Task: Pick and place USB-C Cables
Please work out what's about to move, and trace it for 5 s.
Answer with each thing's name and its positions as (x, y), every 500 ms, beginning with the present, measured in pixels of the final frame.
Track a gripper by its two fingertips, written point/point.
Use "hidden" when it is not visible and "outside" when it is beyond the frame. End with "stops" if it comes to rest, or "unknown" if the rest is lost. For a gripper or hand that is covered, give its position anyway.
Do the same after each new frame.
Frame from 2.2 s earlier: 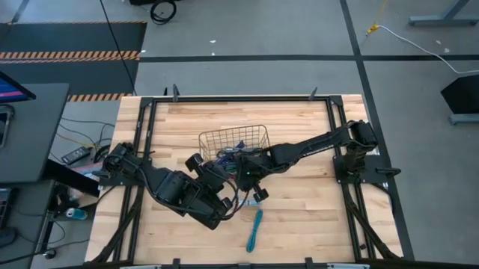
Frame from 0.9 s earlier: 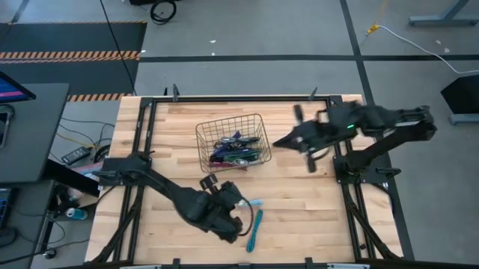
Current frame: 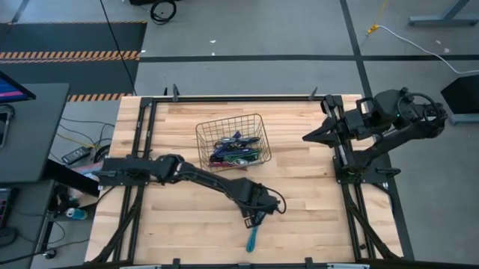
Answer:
robot's left gripper: (247, 202)/(249, 209) (247, 197)/(249, 205) (249, 202)/(251, 209) (249, 201)/(252, 211) (252, 204)/(252, 206) (261, 200)/(261, 202) (248, 159)/(249, 161) (220, 120)/(220, 121) (226, 132)/(226, 133) (223, 143)/(223, 145) (223, 141)/(225, 147)

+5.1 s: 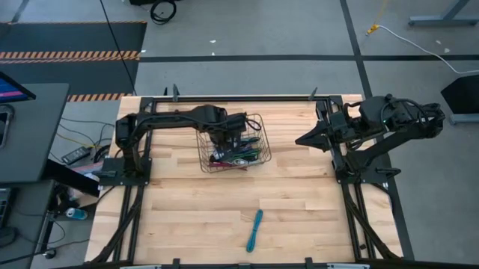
teal coiled cable: (254, 231) (254, 231) (254, 231) (254, 231) (254, 231) (255, 231) (253, 227) (248, 203) (245, 169) (240, 147) (239, 154)
robot's left gripper: (223, 140)/(226, 148) (235, 139)/(240, 151) (229, 136)/(235, 150) (226, 140)/(232, 155) (223, 140)/(229, 154) stops
robot's right gripper: (296, 143)/(295, 142) (287, 164)/(287, 163) (280, 189)/(280, 188) (263, 214)/(262, 213) (262, 223)/(258, 216) (261, 225)/(255, 218) (258, 222)/(256, 220) (249, 207)/(248, 205) (257, 150)/(257, 149) (246, 148)/(245, 147) (244, 153)/(244, 150)

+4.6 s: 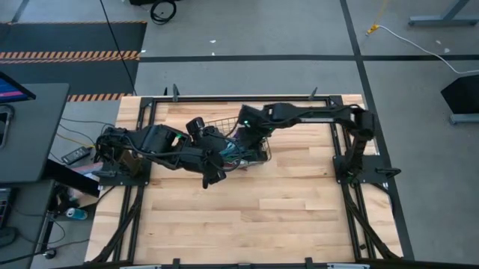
wire basket: (234, 143) (234, 143) (234, 143) (235, 144) (245, 148) (253, 155) (260, 164) (262, 166) (262, 167) (260, 169) (261, 171)
pale blue coiled cable: (228, 148) (228, 148) (228, 148) (230, 149) (236, 153) (242, 158) (250, 165) (251, 167) (251, 167) (250, 171) (250, 175)
teal coiled cable: (239, 147) (239, 156) (239, 161) (241, 163) (246, 170) (251, 177) (256, 186) (257, 188) (257, 188) (259, 191) (262, 193)
robot's left gripper: (221, 140)/(227, 154) (221, 140)/(227, 154) (221, 140)/(227, 154) (221, 140)/(227, 154) (221, 140)/(227, 154) (221, 140)/(227, 154) (221, 138)/(227, 152) (225, 127)/(231, 142) stops
robot's right gripper: (245, 150)/(245, 149) (244, 152)/(243, 147) (249, 151)/(248, 149) (252, 156)/(252, 156) (264, 170)/(264, 170) (275, 188)/(275, 188) (276, 190)/(276, 190) (274, 138)/(274, 138) (255, 126)/(255, 126) (246, 138)/(246, 138) (237, 144)/(237, 144)

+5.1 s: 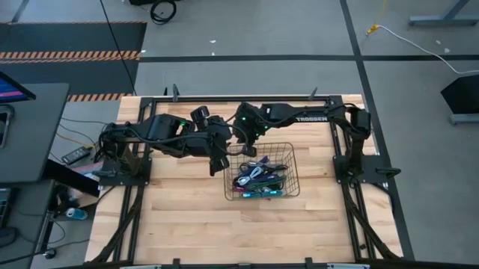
wire basket: (261, 171) (261, 171) (259, 172) (256, 173) (253, 174) (249, 175) stops
pale blue coiled cable: (250, 176) (250, 176) (248, 177) (245, 178) (242, 179) (239, 180) stops
teal coiled cable: (263, 194) (263, 194) (261, 194) (258, 195) (256, 196) (252, 197) stops
robot's right gripper: (237, 143)/(237, 143) (267, 120)/(267, 120) (298, 142)/(298, 142) (295, 160)/(295, 160) (282, 160)/(282, 160) (275, 158)/(275, 158) (270, 185)/(270, 185) (268, 199)/(268, 199) (264, 199)/(264, 199) (254, 177)/(254, 177) (251, 162)/(251, 162)

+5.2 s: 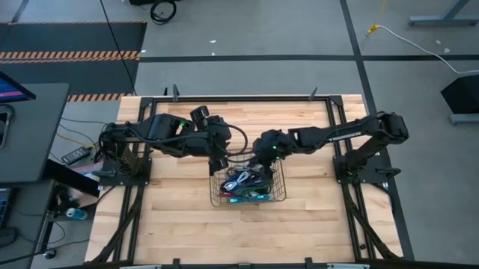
robot's left gripper: (223, 128)/(229, 142) (224, 127)/(230, 142) (224, 128)/(230, 142) (223, 128)/(229, 142) (223, 128)/(229, 142) (223, 128)/(229, 143) (223, 128)/(229, 143) (224, 135)/(228, 150) (222, 139)/(226, 155) (213, 135)/(216, 151) (192, 140)/(190, 157)
robot's right gripper: (250, 162)/(250, 162) (247, 161)/(247, 161) (246, 147)/(246, 147) (247, 160)/(247, 160) (262, 188)/(262, 188) (259, 191)/(259, 191) (259, 197)/(259, 197) (255, 184)/(255, 184) (280, 145)/(280, 145) (319, 132)/(319, 131) (355, 125)/(354, 124)

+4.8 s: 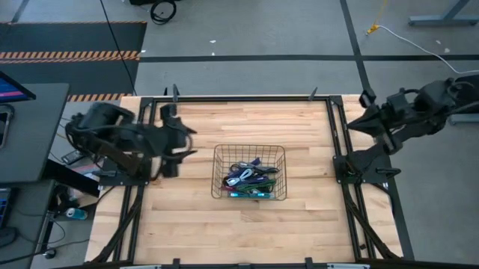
robot's left gripper: (198, 132)/(199, 150) (173, 139)/(171, 157) (175, 153)/(172, 169) (180, 173)/(175, 187) (184, 184)/(177, 197) (186, 167)/(183, 180) (184, 143)/(184, 156) (185, 142)/(184, 156) (186, 144)/(185, 157) (185, 139)/(186, 152) (185, 134)/(186, 146)
robot's right gripper: (344, 129)/(344, 129) (361, 126)/(361, 125) (361, 128)/(360, 127) (355, 134)/(355, 134) (341, 144)/(341, 144) (339, 143)/(339, 143) (341, 128)/(341, 127) (328, 144)/(328, 144) (309, 160)/(308, 159) (304, 154)/(304, 153) (301, 141)/(302, 139)

